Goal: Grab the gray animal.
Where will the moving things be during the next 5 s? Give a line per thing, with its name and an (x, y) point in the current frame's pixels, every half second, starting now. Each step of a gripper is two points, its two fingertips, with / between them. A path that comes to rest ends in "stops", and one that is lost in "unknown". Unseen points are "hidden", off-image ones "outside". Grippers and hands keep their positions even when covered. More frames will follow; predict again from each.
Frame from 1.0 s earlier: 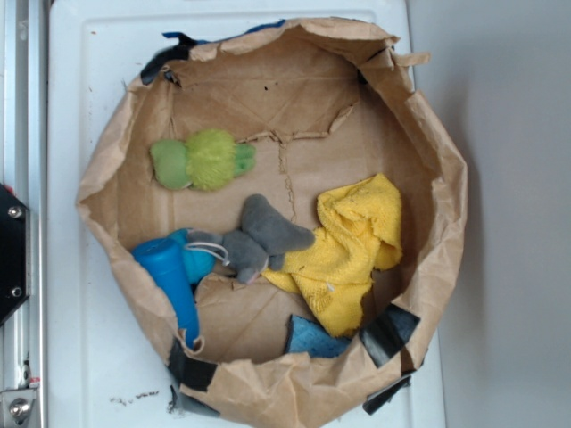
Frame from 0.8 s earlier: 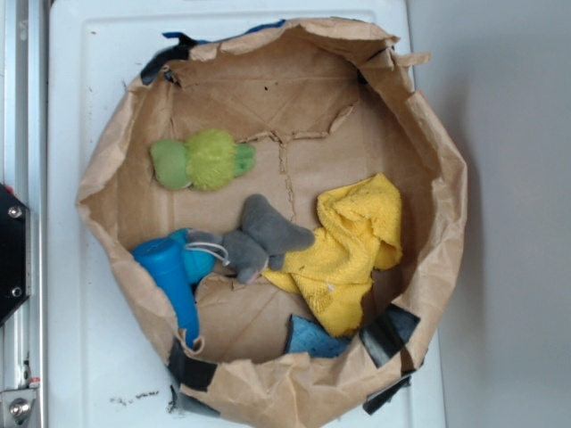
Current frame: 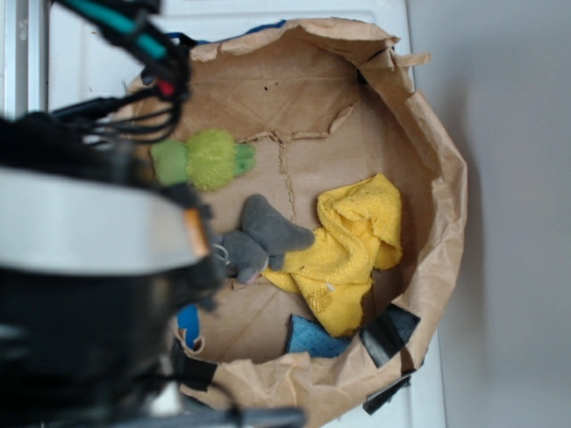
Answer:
robot's right gripper: (133, 212)/(167, 352) (202, 175)/(250, 284) (203, 175)/(252, 283) (205, 175)/(254, 283) (234, 193)/(279, 280) (258, 203)/(303, 279) (257, 199)/(301, 273) (238, 196)/(278, 272) (232, 194)/(269, 269) (237, 196)/(277, 268) (249, 211)/(283, 281)

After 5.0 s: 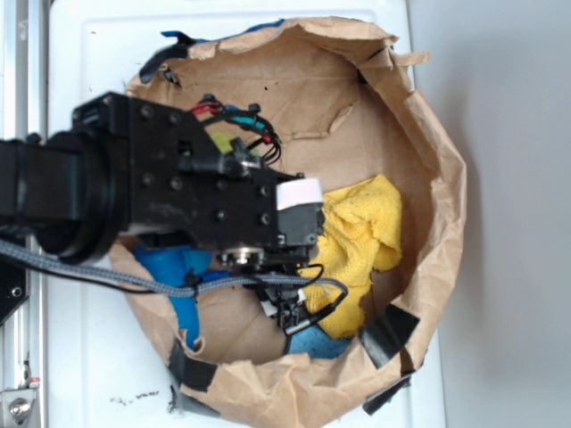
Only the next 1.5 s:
robot's right gripper: (249, 211)/(283, 281) (245, 220)/(271, 278) (266, 205)/(290, 267) (289, 183)/(312, 263)

